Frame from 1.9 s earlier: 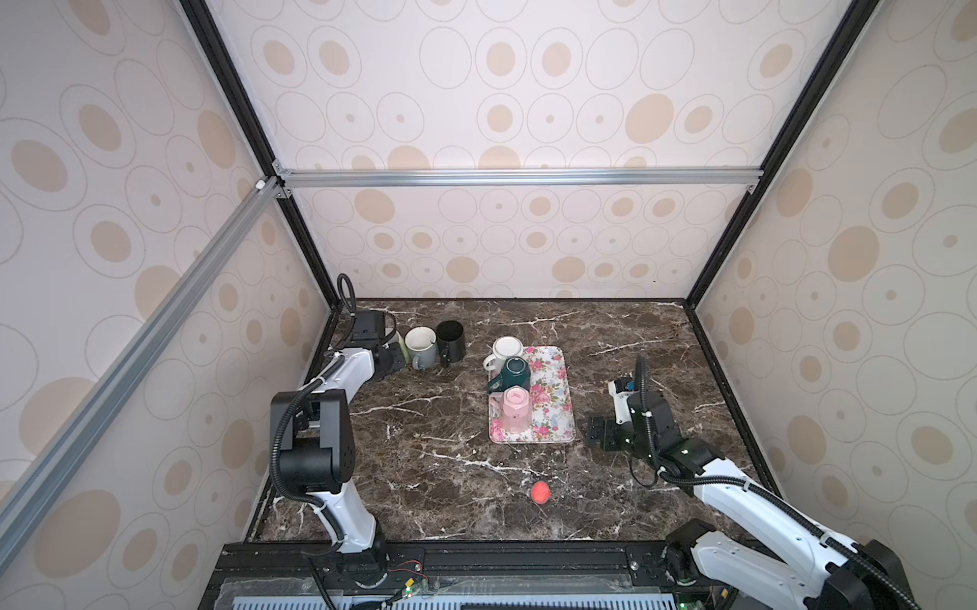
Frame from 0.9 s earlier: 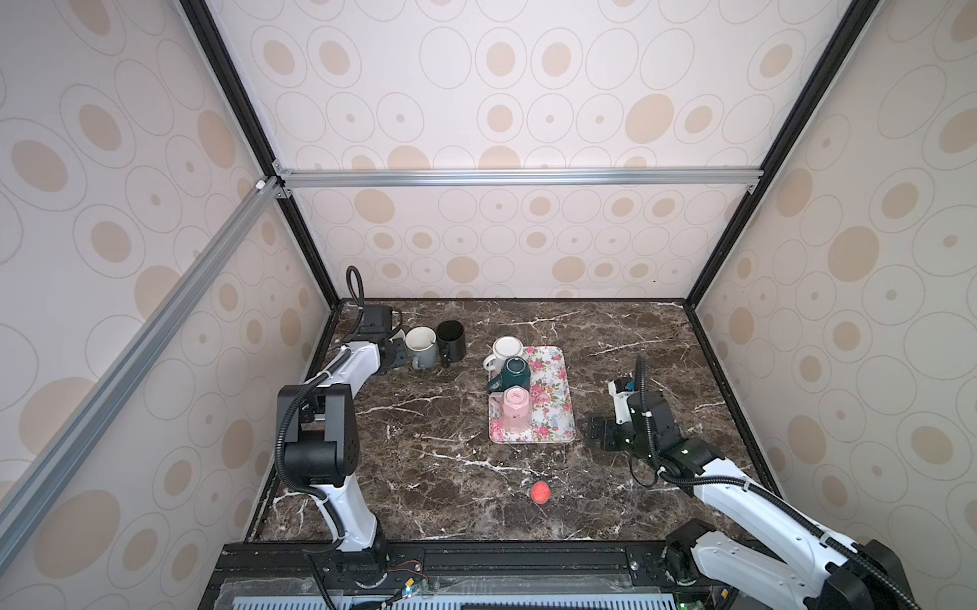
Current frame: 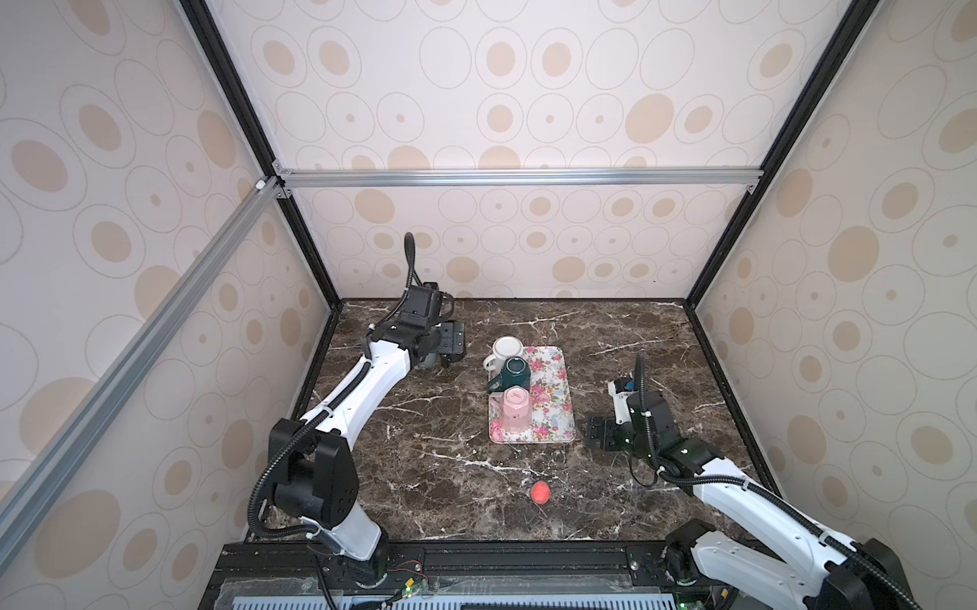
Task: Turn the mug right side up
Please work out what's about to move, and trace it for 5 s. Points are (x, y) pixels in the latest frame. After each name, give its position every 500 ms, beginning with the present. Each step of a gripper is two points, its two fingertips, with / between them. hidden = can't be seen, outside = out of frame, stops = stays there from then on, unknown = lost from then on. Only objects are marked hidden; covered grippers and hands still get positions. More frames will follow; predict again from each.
robot's left gripper: (417, 334)/(456, 335) (469, 347)/(505, 356) (491, 356)/(526, 364) (494, 374)/(529, 383) (499, 383)/(533, 392) (505, 388)/(539, 397) (510, 392)/(544, 402) (507, 392)/(542, 404) (497, 386)/(531, 395) (494, 385)/(527, 392) (484, 379)/(519, 385)
robot's right gripper: (576, 422)/(609, 421) (579, 422)/(612, 421) (579, 422)/(612, 422) (580, 423)/(613, 425) (579, 420)/(612, 423) (575, 418)/(608, 421) (574, 416)/(607, 420) (573, 417)/(606, 421) (573, 417)/(606, 422) (572, 416)/(604, 420) (565, 413)/(582, 415)

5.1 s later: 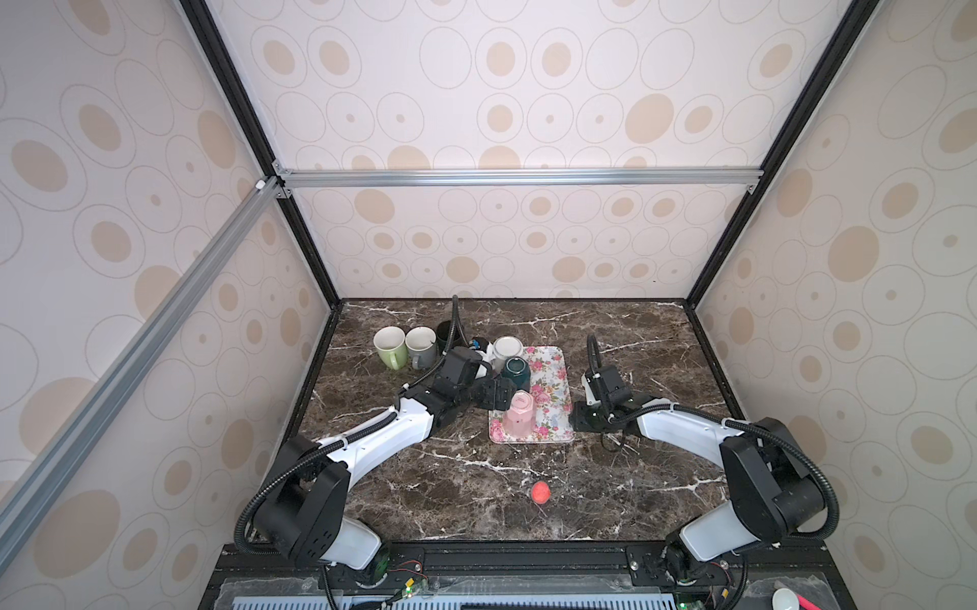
pink mug: (519, 412) (521, 412) (521, 401) (521, 391) stops
teal mug: (514, 375) (514, 375) (508, 368) (502, 361) stops
white mug: (505, 355) (505, 355) (493, 350) (483, 346) stops
floral tray: (531, 395) (531, 395) (525, 384) (521, 375) stops
robot's left gripper: (479, 382)/(513, 387) (470, 384)/(504, 388) (469, 385)/(503, 388) (465, 391)/(499, 394) (479, 388)/(506, 390) (495, 370)/(520, 374) (501, 373)/(527, 378) (504, 374)/(530, 380) (508, 377)/(533, 382) (502, 376)/(531, 379) (483, 369)/(516, 370)
robot's right gripper: (567, 416)/(580, 418) (568, 418)/(571, 419) (568, 403)/(570, 403) (563, 378)/(566, 377) (574, 366)/(595, 364) (599, 388)/(624, 389) (605, 400)/(631, 403) (609, 401)/(635, 404) (599, 400)/(624, 403) (552, 406)/(571, 409) (544, 406)/(562, 409)

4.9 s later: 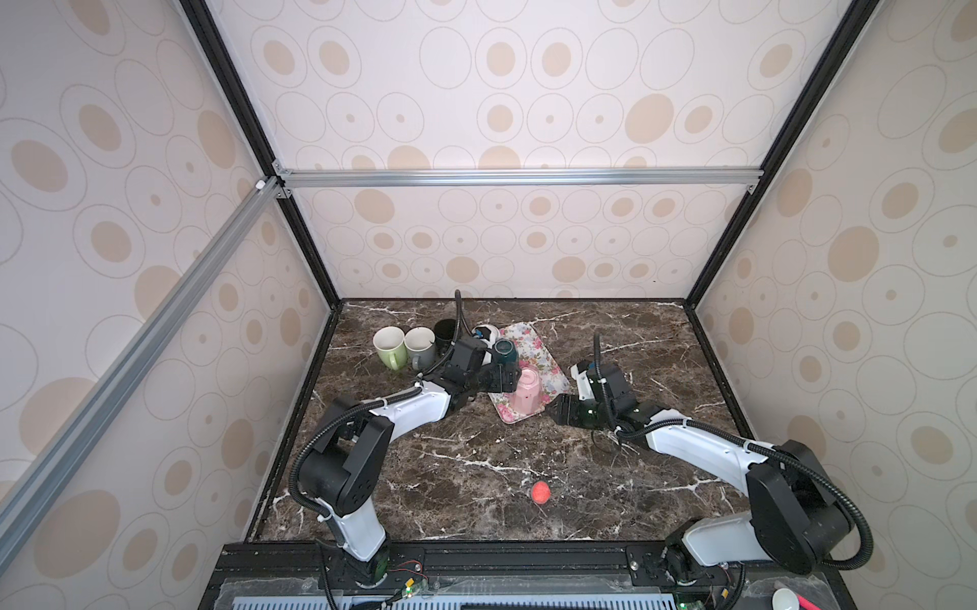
pink mug: (527, 389) (521, 383) (519, 383) (519, 383) (519, 382) (519, 381) (518, 381) (512, 379) (505, 375) stops
robot's left gripper: (487, 370)/(519, 372) (478, 362)/(513, 364) (467, 362)/(504, 363) (464, 377)/(499, 380) (464, 374)/(499, 377) (465, 367)/(500, 368) (459, 377)/(495, 377) (450, 390)/(486, 388) (449, 393)/(485, 391) (447, 392)/(483, 389) (455, 386)/(488, 381)
robot's right gripper: (544, 407)/(562, 410) (545, 407)/(564, 410) (540, 401)/(558, 404) (540, 400)/(558, 403) (540, 401)/(558, 403) (539, 402)/(557, 404) (528, 363)/(550, 362) (505, 373)/(529, 367) (498, 376)/(522, 367) (491, 371)/(514, 362) (514, 389)/(539, 383)

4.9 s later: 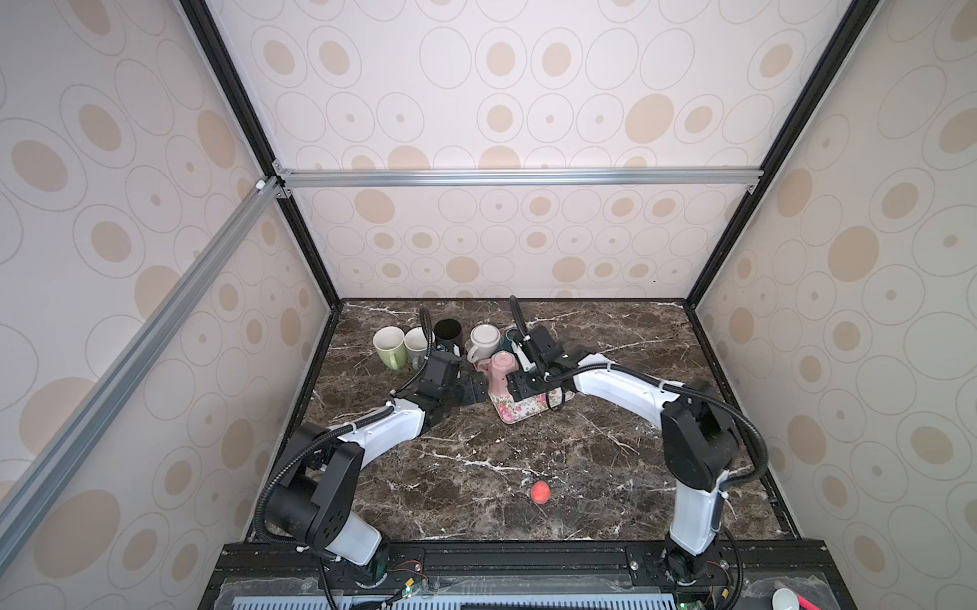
pink mug: (502, 372) (502, 372) (502, 372) (503, 373) (504, 374) (516, 378) (530, 383) (536, 384) stops
white mug: (484, 342) (484, 342) (484, 342) (483, 343) (479, 346) (480, 356) (491, 364) (496, 366) hidden hidden hidden
robot's left gripper: (453, 388)/(487, 382) (456, 383)/(489, 377) (451, 387)/(485, 382) (450, 391)/(484, 386) (449, 391)/(483, 387) (449, 391)/(483, 387) (458, 381)/(491, 378) (492, 365)/(526, 371) (508, 372)/(533, 383) (514, 379)/(530, 387) (513, 382)/(527, 390)
robot's right gripper: (506, 385)/(531, 378) (542, 400)/(564, 403) (544, 398)/(562, 405) (545, 400)/(559, 405) (552, 395)/(557, 397) (573, 387)/(574, 387) (590, 382)/(591, 382) (590, 377)/(615, 382) (588, 403)/(612, 407) (596, 404)/(621, 408) (595, 405)/(620, 409)

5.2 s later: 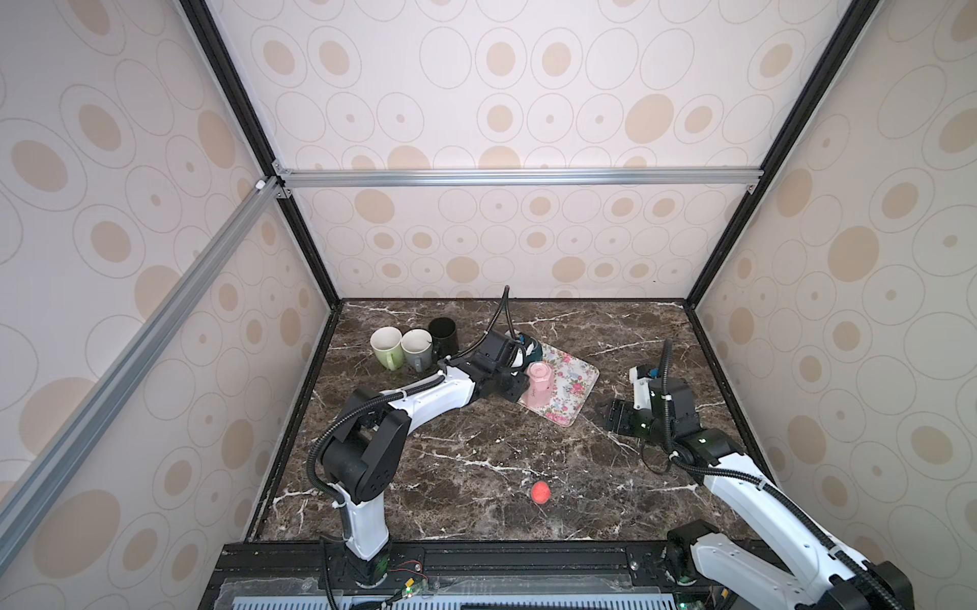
pink mug: (539, 384) (541, 383) (546, 382) (548, 381) (550, 381) (552, 379) (555, 376) (558, 371) (563, 358) (566, 339) (564, 329)
robot's left gripper: (515, 378)/(529, 387) (521, 380)/(534, 388) (528, 386)/(538, 394) (526, 380)/(538, 389) (530, 387)/(540, 395) (530, 387)/(538, 393) (539, 388)/(544, 392) (543, 385)/(548, 388) (545, 362)/(550, 364) (552, 352)/(557, 353) (558, 343)/(562, 343)
robot's right gripper: (595, 405)/(620, 410) (595, 407)/(620, 412) (596, 409)/(621, 414) (597, 408)/(623, 414) (600, 408)/(625, 414) (600, 408)/(626, 414) (601, 408)/(627, 415) (600, 417)/(625, 424) (591, 416)/(613, 424) (576, 394)/(592, 403) (571, 376)/(581, 381)

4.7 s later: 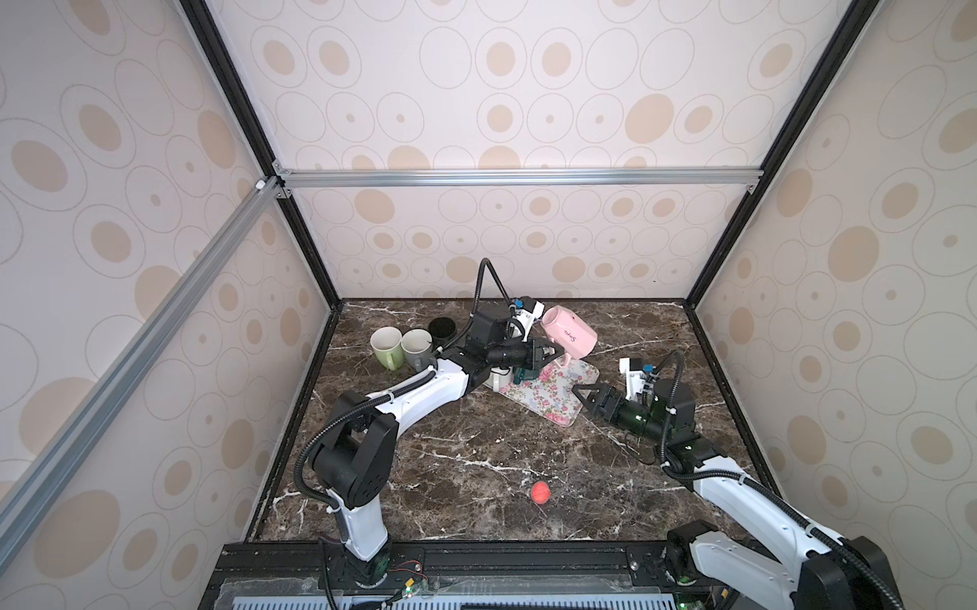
pink mug: (568, 331) (562, 327) (553, 325) (545, 324) (541, 316) (536, 309) (536, 304) (537, 301) (539, 300) (531, 293) (527, 285)
robot's left gripper: (557, 349)/(561, 349) (558, 345)/(561, 345) (556, 336)/(558, 336) (556, 335)/(557, 335) (552, 323)/(553, 323) (550, 315)/(550, 314) (548, 311)/(548, 310) (549, 306)/(549, 305) (547, 306)/(546, 305) (538, 299)/(537, 298) (527, 290)/(525, 289)
robot's right gripper: (573, 389)/(587, 397) (569, 372)/(577, 376) (565, 353)/(568, 355) (563, 346)/(566, 348) (563, 343)/(565, 346) (558, 327)/(559, 331) (555, 327)/(554, 330) (554, 327)/(552, 330) (547, 322)/(545, 324) (539, 314)/(538, 314) (535, 300)/(534, 300)

